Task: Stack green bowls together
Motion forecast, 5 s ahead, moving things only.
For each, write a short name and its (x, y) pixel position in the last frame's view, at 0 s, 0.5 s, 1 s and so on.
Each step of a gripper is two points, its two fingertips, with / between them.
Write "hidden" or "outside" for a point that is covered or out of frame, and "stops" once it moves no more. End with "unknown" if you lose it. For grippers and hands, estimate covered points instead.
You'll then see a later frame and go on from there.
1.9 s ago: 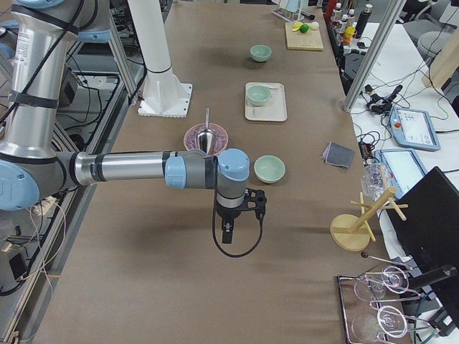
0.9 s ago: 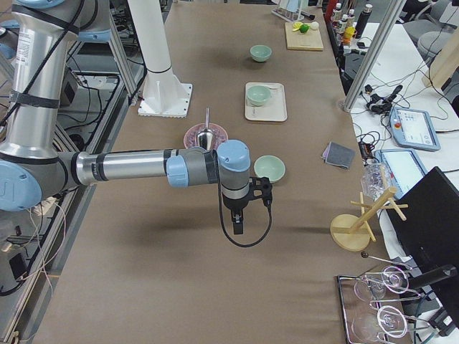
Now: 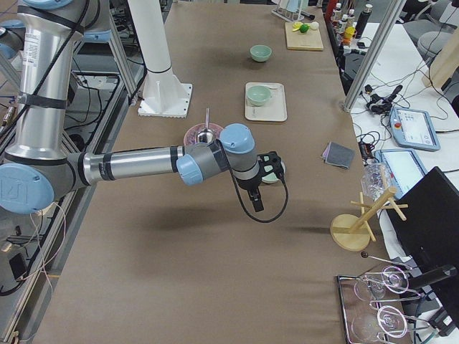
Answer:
green bowl: (260, 53) (260, 53) (260, 53) (260, 53) (260, 53) (263, 58) (266, 63) (265, 74) (264, 85) (261, 88) (260, 92)
robot's left gripper: outside (267, 20)/(263, 24) (265, 37)/(263, 43) (263, 46)/(262, 48) (262, 47)/(262, 48) (264, 48)/(264, 48) (270, 53)/(270, 53) (267, 68)/(267, 68) (265, 78)/(265, 78) (261, 82)/(261, 82) (261, 83)/(261, 84)
robot's right gripper: (252, 187)/(259, 208) (254, 177)/(257, 197) (256, 177)/(258, 196) stops

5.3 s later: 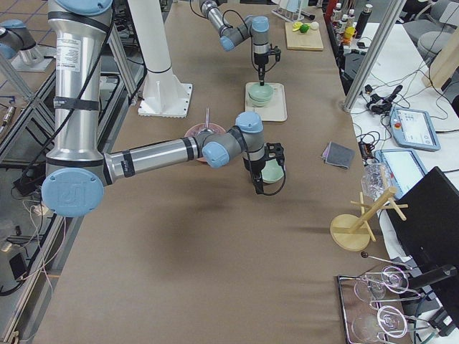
robot's left gripper: (262, 85)/(262, 86) (262, 86)/(262, 86) (262, 86)/(262, 86) (262, 86)/(262, 86) (262, 85)/(262, 86) (263, 75)/(262, 81) (270, 46)/(266, 53) (273, 19)/(269, 25) (270, 16)/(266, 22) stops
robot's right gripper: (257, 175)/(260, 193) (257, 175)/(260, 193) (257, 175)/(260, 193) (257, 175)/(260, 193) (257, 175)/(261, 192) (258, 174)/(262, 191) (262, 172)/(266, 190) (271, 166)/(274, 182) (271, 165)/(272, 180) (268, 175)/(268, 185) (269, 178)/(269, 186)

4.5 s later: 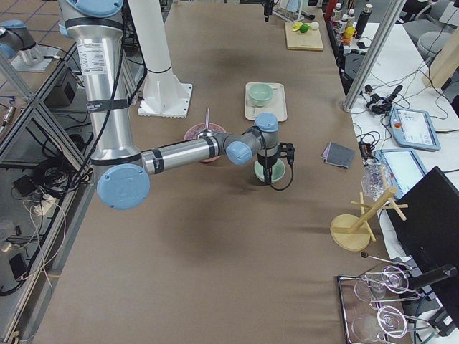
green bowl: (270, 169) (270, 169) (270, 169) (271, 147) (273, 124) (274, 103) (269, 97) (264, 90) (261, 89) stops
robot's left gripper: (270, 16)/(266, 22) (270, 15)/(266, 21) (270, 16)/(266, 22) (269, 16)/(266, 22) (269, 14)/(267, 21) (267, 0)/(264, 6) outside stops
robot's right gripper: (268, 174)/(268, 184) (269, 178)/(269, 187) (269, 181)/(269, 182) (272, 170)/(272, 171) (278, 137)/(278, 138) (271, 110)/(271, 111) (260, 94)/(260, 95) (258, 93)/(258, 94) (256, 96)/(255, 96) stops

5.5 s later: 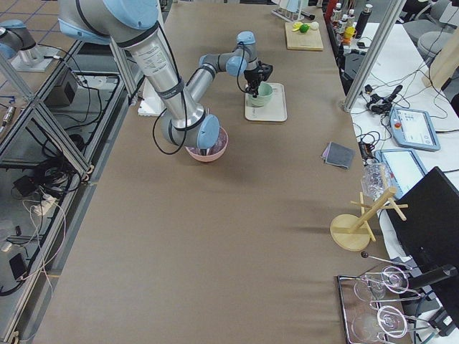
robot's left gripper: outside outside outside/(255, 0) outside/(254, 0) outside outside outside outside stops
robot's right gripper: (256, 97)/(255, 98) (262, 90)/(257, 100) (275, 103)/(272, 115) (279, 140)/(282, 155) (270, 186)/(278, 204) (239, 231)/(245, 255) (220, 247)/(223, 273) (218, 248)/(220, 274) (216, 248)/(218, 275) (217, 246)/(219, 273) (218, 243)/(220, 269)

